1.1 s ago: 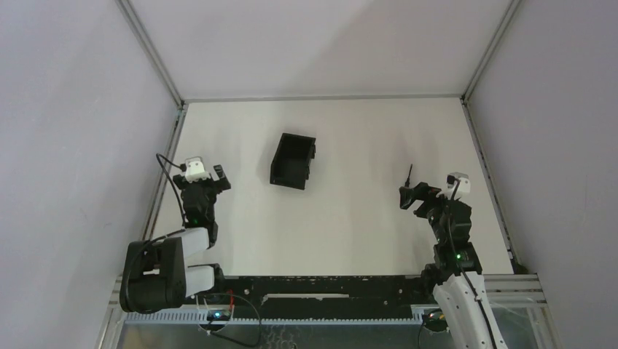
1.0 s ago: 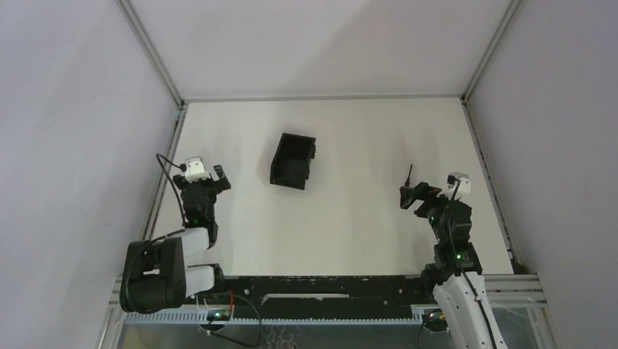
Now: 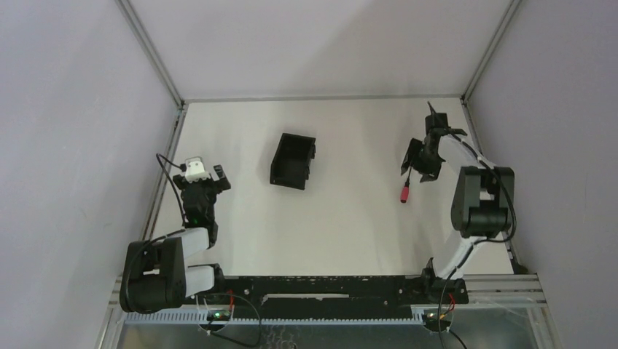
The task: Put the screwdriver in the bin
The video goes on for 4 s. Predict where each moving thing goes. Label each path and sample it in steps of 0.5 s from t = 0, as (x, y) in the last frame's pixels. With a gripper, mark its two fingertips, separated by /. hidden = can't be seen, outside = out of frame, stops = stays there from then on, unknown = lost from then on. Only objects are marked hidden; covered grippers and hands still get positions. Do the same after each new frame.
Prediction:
red-handled screwdriver: (407, 185) (407, 185) (417, 157) (340, 143) (294, 152) (291, 163) (295, 169) stops
right gripper: (402, 174)/(421, 182) (403, 184)/(411, 186) (414, 158)/(420, 160) (336, 145)/(344, 145) (291, 153)/(299, 152) (287, 160)/(298, 159) (287, 159)/(305, 158) (312, 141)/(332, 139) (382, 179)/(402, 181)

